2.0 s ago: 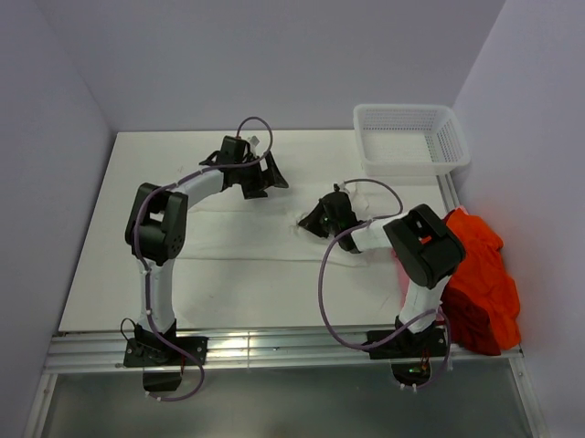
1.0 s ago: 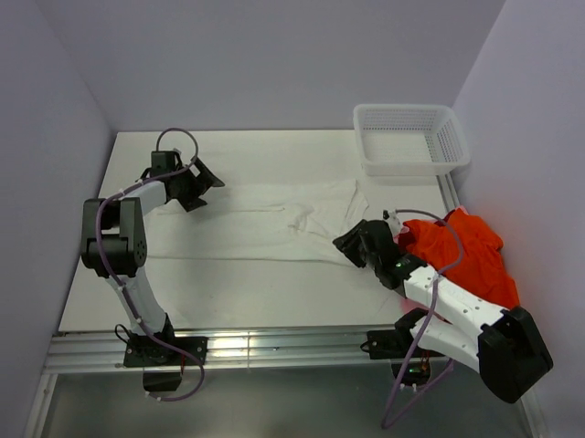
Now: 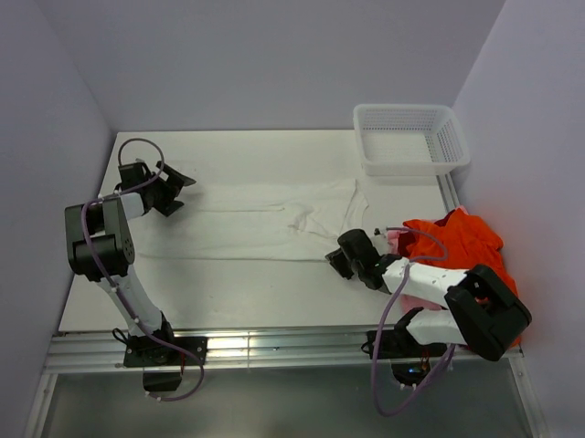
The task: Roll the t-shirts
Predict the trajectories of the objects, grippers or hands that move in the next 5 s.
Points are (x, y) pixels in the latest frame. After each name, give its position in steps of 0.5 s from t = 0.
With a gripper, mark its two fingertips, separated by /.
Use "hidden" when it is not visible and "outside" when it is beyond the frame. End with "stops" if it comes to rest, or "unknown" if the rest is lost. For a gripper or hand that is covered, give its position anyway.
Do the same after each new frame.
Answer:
white t-shirt: (258, 223) (255, 219) (252, 215) (248, 207) (255, 207) (264, 226) stops
robot's left gripper: (182, 203)/(193, 182) (178, 211)/(187, 189) (176, 231)/(185, 208) (197, 246)/(209, 223) (222, 254)/(237, 234) (241, 292)/(257, 269) (233, 281)/(257, 261) (212, 223)/(234, 205) (221, 206)/(243, 193) (224, 199)/(233, 193) (234, 205)/(234, 205)
robot's right gripper: (328, 256)/(331, 261) (333, 245)/(333, 245) (325, 215)/(325, 215) (302, 185)/(302, 185) (304, 177)/(304, 177) (313, 172)/(313, 172) (313, 166)/(320, 172) (316, 182)/(324, 187) (301, 211)/(309, 215) (304, 208)/(304, 208) (315, 210)/(315, 210)

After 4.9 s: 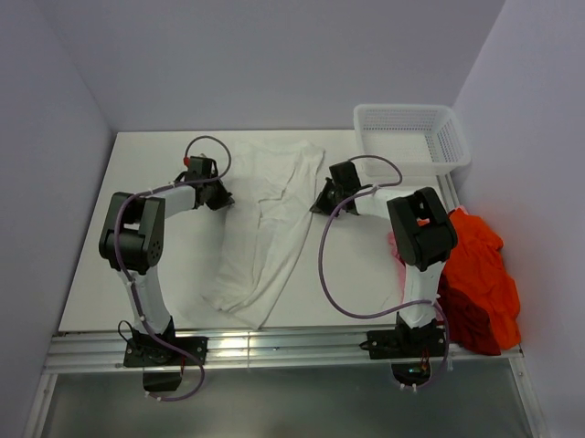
white t-shirt: (266, 227) (272, 228) (272, 222) (272, 217) (271, 215) (271, 215) (273, 220) (273, 222) stops
robot's left gripper: (233, 201)/(233, 201) (244, 213)/(244, 213) (235, 190)/(235, 190) (223, 193)/(236, 182) (215, 239)/(229, 229) (220, 264)/(234, 256) (227, 281)/(240, 275) (236, 294)/(238, 293) (230, 307)/(236, 304) (222, 310)/(239, 303) (214, 312)/(238, 295)
robot's right gripper: (312, 210)/(312, 210) (321, 210)/(321, 210) (314, 193)/(314, 193) (312, 184)/(321, 189) (313, 236)/(322, 239) (304, 267)/(307, 268) (313, 274)/(318, 275) (311, 287)/(318, 288) (318, 294)/(319, 295) (302, 291)/(311, 291) (261, 297)/(261, 297)

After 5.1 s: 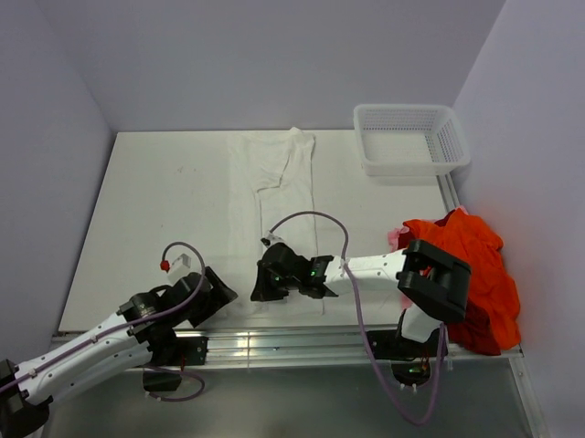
robot's left gripper: (214, 310)/(235, 294) (218, 307)/(238, 294) (221, 306)/(234, 297) (228, 310)/(235, 305) (232, 308)/(232, 308) stops
robot's right gripper: (251, 298)/(251, 298) (257, 318)/(257, 318) (252, 310)/(258, 309) (260, 314)/(266, 312) (258, 312)/(264, 310) (251, 310)/(258, 307) (250, 307)/(262, 302) (255, 299)/(268, 292) (264, 303)/(271, 298) (258, 310)/(266, 301) (258, 312)/(265, 304)

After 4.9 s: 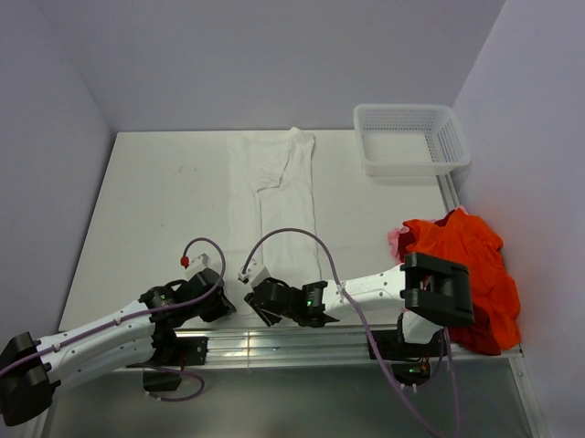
robot's right gripper: (257, 312)/(264, 304) (257, 308)/(262, 303) (263, 303)/(263, 303) (271, 310)/(274, 308) (262, 311)/(267, 308) (257, 315)/(263, 310) (253, 313)/(261, 307) (255, 305)/(255, 305) (269, 298)/(269, 298) (271, 304)/(271, 304) (273, 313)/(278, 310)

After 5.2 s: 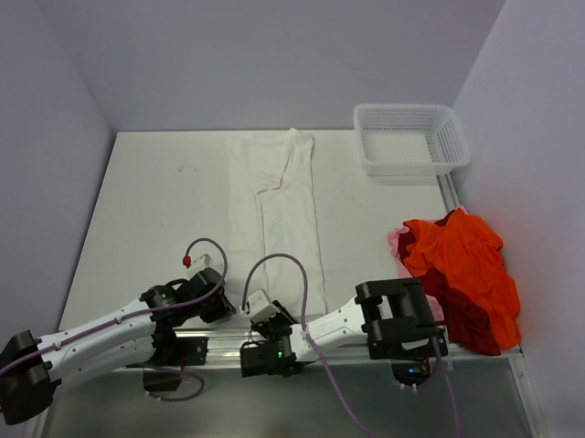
white t-shirt: (273, 226) (273, 226) (273, 226) (273, 226) (273, 226) (274, 226) (274, 219) (272, 208) (272, 204) stops
robot's left gripper: (233, 310)/(234, 310) (233, 311)/(234, 311) (231, 312)/(236, 310) (230, 314)/(235, 312) (232, 313)/(235, 312) (236, 313)/(236, 313) (238, 288)/(238, 288) (233, 263)/(233, 263) (232, 250)/(232, 250) (232, 242)/(232, 242) (232, 237)/(232, 237)
robot's right gripper: (275, 313)/(283, 307) (283, 303)/(292, 298) (309, 300)/(321, 299) (313, 309)/(325, 309) (314, 311)/(327, 311) (320, 309)/(320, 309) (320, 287)/(320, 287) (319, 267)/(319, 267) (311, 248)/(311, 248) (308, 243)/(308, 243) (307, 233)/(307, 233)

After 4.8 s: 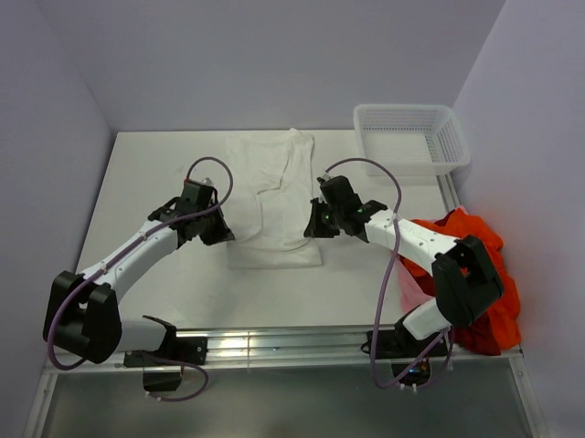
robot's left gripper: (233, 236)/(233, 236) (232, 234)/(232, 234) (232, 229)/(243, 221) (221, 221)/(231, 208) (213, 229)/(225, 217) (224, 229)/(235, 221) (230, 226)/(236, 222) (231, 220)/(231, 220) (228, 223)/(228, 223) (212, 233)/(229, 222) (214, 259)/(231, 249)
robot's right gripper: (306, 234)/(306, 234) (307, 231)/(307, 231) (302, 216)/(312, 219) (305, 204)/(314, 209) (311, 213)/(321, 216) (313, 222)/(318, 223) (313, 219)/(313, 219) (312, 215)/(312, 215) (312, 220)/(312, 220) (314, 217)/(328, 220) (323, 252)/(335, 253)

